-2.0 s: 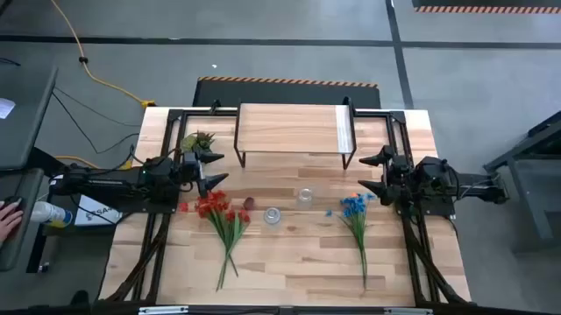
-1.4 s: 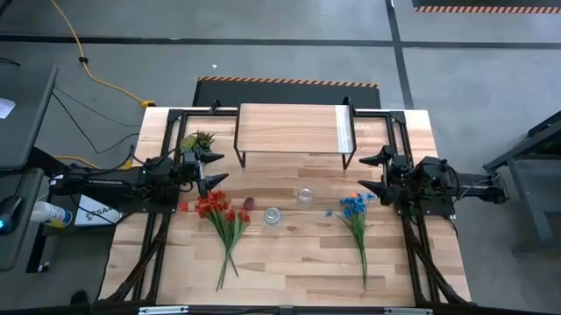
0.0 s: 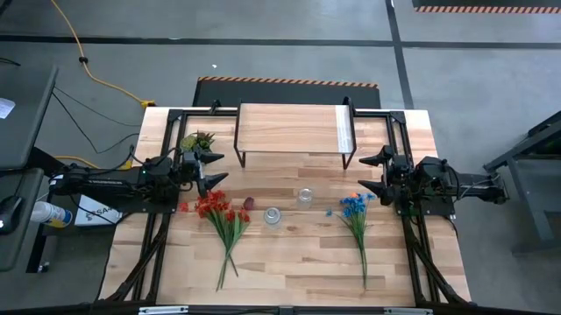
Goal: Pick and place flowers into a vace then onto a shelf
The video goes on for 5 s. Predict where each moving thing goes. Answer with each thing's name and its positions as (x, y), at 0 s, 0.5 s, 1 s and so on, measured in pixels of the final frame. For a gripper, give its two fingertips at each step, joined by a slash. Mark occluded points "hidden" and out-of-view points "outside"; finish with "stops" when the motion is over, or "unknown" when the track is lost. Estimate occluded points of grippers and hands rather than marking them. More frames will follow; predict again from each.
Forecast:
robot's left gripper: (224, 155)/(228, 174) (217, 145)/(214, 160) (214, 141)/(208, 153) (205, 143)/(189, 157) (205, 143)/(189, 158) (197, 136)/(180, 153) (171, 119)/(154, 138) (169, 119)/(155, 136) (169, 120)/(154, 136) (170, 120)/(155, 137) (172, 122)/(159, 138)
robot's right gripper: (357, 180)/(357, 161) (378, 164)/(373, 145) (405, 152)/(397, 132) (410, 130)/(405, 117) (408, 129)/(401, 119) (456, 127)/(444, 106) (463, 118)/(451, 89) (450, 105)/(438, 76) (432, 112)/(423, 83) (411, 133)/(407, 115) (405, 157)/(409, 151)

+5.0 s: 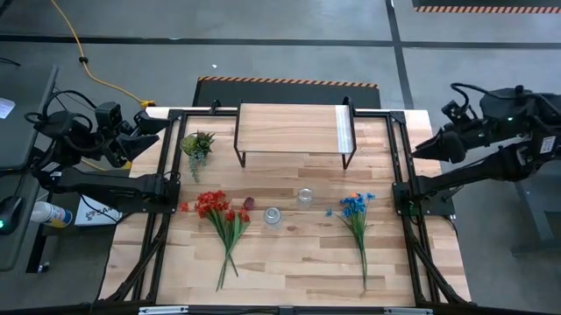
robot's right gripper: (405, 157)/(409, 151) (393, 186)/(403, 179) (390, 197)/(401, 189) (384, 234)/(394, 218) (379, 257)/(392, 238) (368, 248)/(384, 231) (362, 255)/(378, 241) (362, 262)/(376, 250) (365, 257)/(379, 245) stops

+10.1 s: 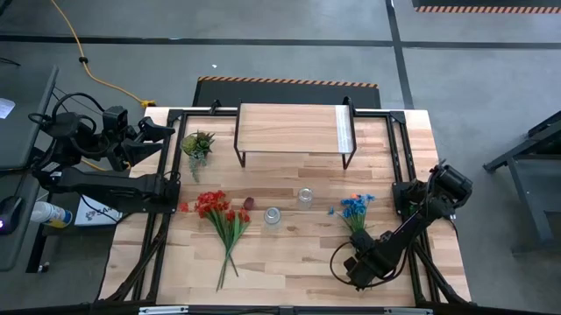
orange tulip: (359, 223) (353, 229) (356, 230) (370, 223) (373, 215) (357, 202) (338, 181) (327, 162) (332, 158) (320, 167) (299, 187)
blue flower bunch: (356, 224) (344, 231) (339, 233) (342, 231) stops
robot's right gripper: (365, 256)/(371, 252) (366, 257)/(367, 255) (373, 254)/(373, 254) (394, 244)/(394, 244) (395, 237)/(395, 237) (385, 229)/(385, 229) (343, 219)/(343, 219) (327, 184)/(327, 184) (331, 175)/(331, 175) (322, 186)/(322, 186) (301, 210)/(301, 210)

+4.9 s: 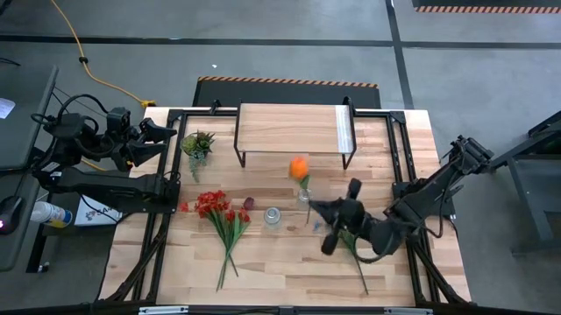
orange tulip: (303, 182) (281, 208) (264, 179) (286, 186) (291, 189) (249, 182) (270, 164) (298, 155) (318, 153) stops
robot's left gripper: (178, 132)/(167, 147) (179, 135)/(168, 150) (181, 141)/(169, 157) (186, 142)/(175, 158) (186, 143)/(177, 159) (187, 144)/(177, 159) (186, 140)/(178, 156) stops
robot's right gripper: (308, 202)/(308, 202) (286, 219)/(286, 219) (265, 205)/(265, 205) (274, 213)/(274, 213) (276, 214)/(276, 214) (262, 206)/(262, 206) (288, 188)/(288, 188) (307, 177)/(307, 177) (324, 175)/(324, 175) (320, 172)/(320, 172) (316, 176)/(316, 176)

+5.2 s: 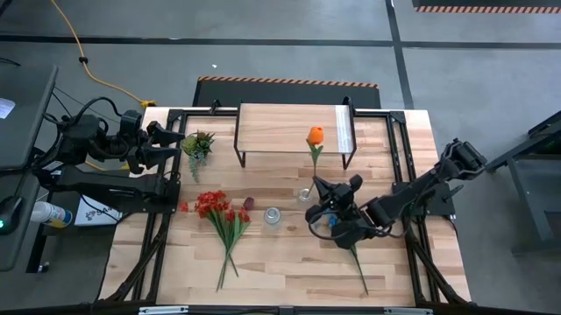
orange tulip: (315, 155) (309, 156) (303, 156) (297, 151) (298, 151) (297, 151) (295, 153) (291, 160) (289, 171) (292, 178) (292, 178)
robot's right gripper: (314, 176)/(314, 176) (311, 175)/(311, 175) (310, 176)/(310, 176) (307, 177)/(307, 177) (307, 175)/(307, 175) (305, 176)/(305, 176) (304, 177)/(304, 177) (304, 177)/(304, 177) (302, 180)/(305, 178) (303, 179)/(306, 177) (312, 199)/(313, 196)

